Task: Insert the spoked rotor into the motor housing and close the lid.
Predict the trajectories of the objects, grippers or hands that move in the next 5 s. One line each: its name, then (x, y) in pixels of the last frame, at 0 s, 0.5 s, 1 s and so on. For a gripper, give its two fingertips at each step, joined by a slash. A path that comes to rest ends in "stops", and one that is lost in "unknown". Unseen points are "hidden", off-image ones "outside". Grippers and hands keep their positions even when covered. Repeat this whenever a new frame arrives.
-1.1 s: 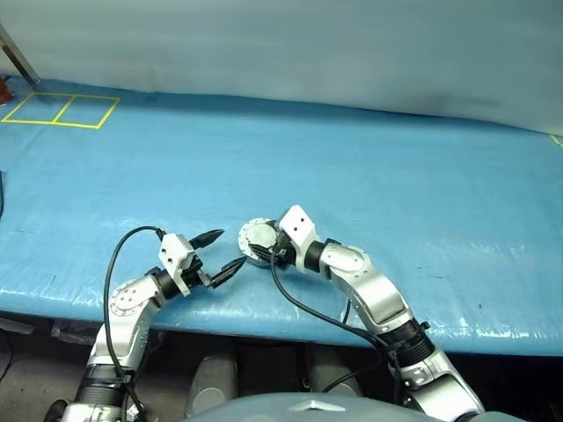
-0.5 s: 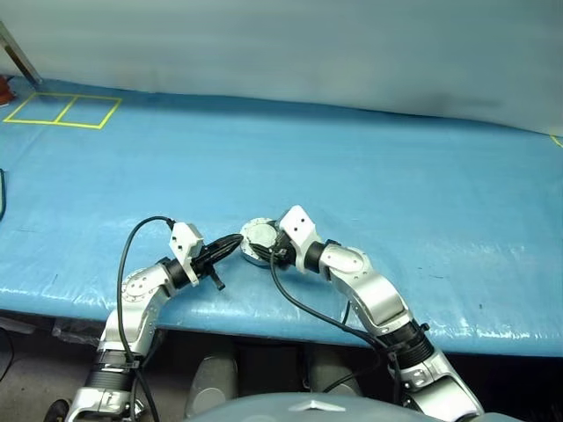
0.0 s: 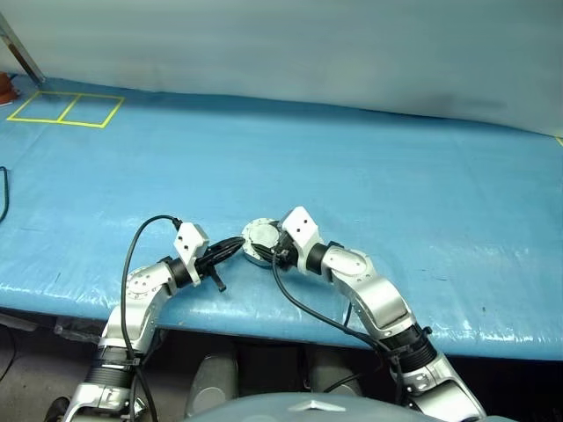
round silver motor housing: (263, 243) (268, 245) (268, 245) (266, 242) (264, 238) (265, 226) (254, 215) (241, 211) (240, 213) (215, 214) (159, 198)
left gripper: (243, 237)/(245, 240) (245, 236)/(247, 238) (245, 236)/(247, 238) (243, 235)/(245, 238) (242, 235)/(244, 238) (240, 228)/(241, 232) (243, 213)/(242, 222) (248, 198)/(243, 216) (248, 195)/(244, 215) (215, 194)/(213, 212) (154, 177)/(157, 195)
right gripper: (252, 244)/(269, 223) (264, 221)/(290, 206) (282, 240)/(285, 246) (281, 238)/(284, 244) (279, 236)/(284, 241) (281, 226)/(284, 232) (272, 215)/(276, 223) (261, 212)/(267, 221) (260, 212)/(266, 222) (281, 196)/(284, 207) (281, 196)/(284, 208)

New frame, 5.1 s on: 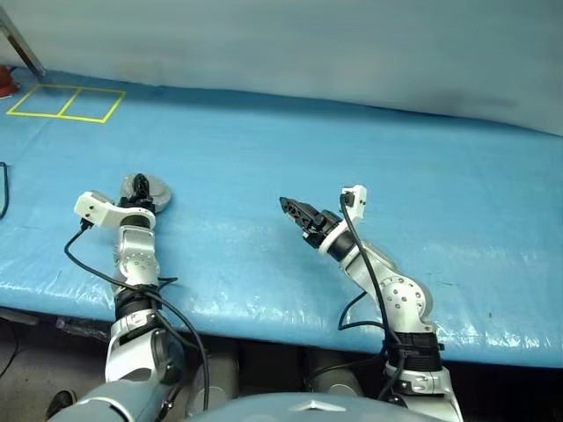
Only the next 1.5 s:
round silver motor housing: (146, 194) (142, 198) (137, 202) (134, 205)
left gripper: (141, 173)/(145, 191) (177, 184)/(188, 205) (214, 195)/(231, 219) (246, 206)/(267, 235)
right gripper: (280, 197)/(283, 209) (287, 206)/(296, 209) (294, 215)/(308, 209) (298, 222)/(317, 208)

